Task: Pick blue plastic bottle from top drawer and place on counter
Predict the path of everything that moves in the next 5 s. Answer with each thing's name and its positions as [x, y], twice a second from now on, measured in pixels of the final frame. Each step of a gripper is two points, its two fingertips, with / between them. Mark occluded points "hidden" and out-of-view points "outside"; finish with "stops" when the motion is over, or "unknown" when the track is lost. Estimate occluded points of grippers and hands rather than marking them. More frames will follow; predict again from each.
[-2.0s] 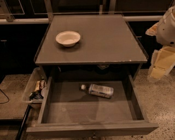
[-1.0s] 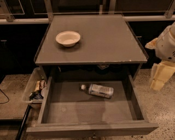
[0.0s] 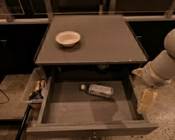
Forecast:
robot gripper with yellow fingers: [132, 72]/[139, 113] [130, 73]/[137, 113] [123, 75]/[129, 113] [116, 76]/[122, 111] [114, 76]/[118, 110] [111, 77]/[115, 110] [110, 77]/[112, 108] [108, 78]/[109, 108] [107, 78]/[107, 108] [106, 82]/[104, 103] [104, 85]/[103, 97]

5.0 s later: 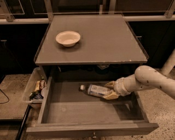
clear plastic bottle with blue label: [98, 91] [97, 91] [97, 89] [102, 85] [107, 81] [109, 73] [108, 57] [107, 53] [107, 43] [105, 36] [106, 39]
robot gripper with yellow fingers: [104, 85]/[103, 97] [104, 86]/[103, 97] [105, 83]/[103, 95] [109, 79]/[109, 92] [114, 75]/[115, 89] [116, 66]/[118, 82] [116, 48]/[118, 66] [115, 44]/[118, 61] [114, 35]/[117, 51] [113, 29]/[114, 44] [113, 33]/[114, 46]

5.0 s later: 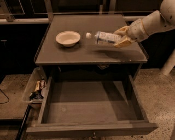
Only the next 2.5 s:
clear plastic bottle with blue label: [106, 39] [106, 44] [106, 45] [106, 47] [106, 49] [106, 50]
robot gripper with yellow fingers: [113, 33]/[114, 46] [114, 38]/[113, 50] [114, 39]/[113, 50] [114, 40]/[114, 55] [114, 40]/[115, 59] [114, 40]/[116, 62]

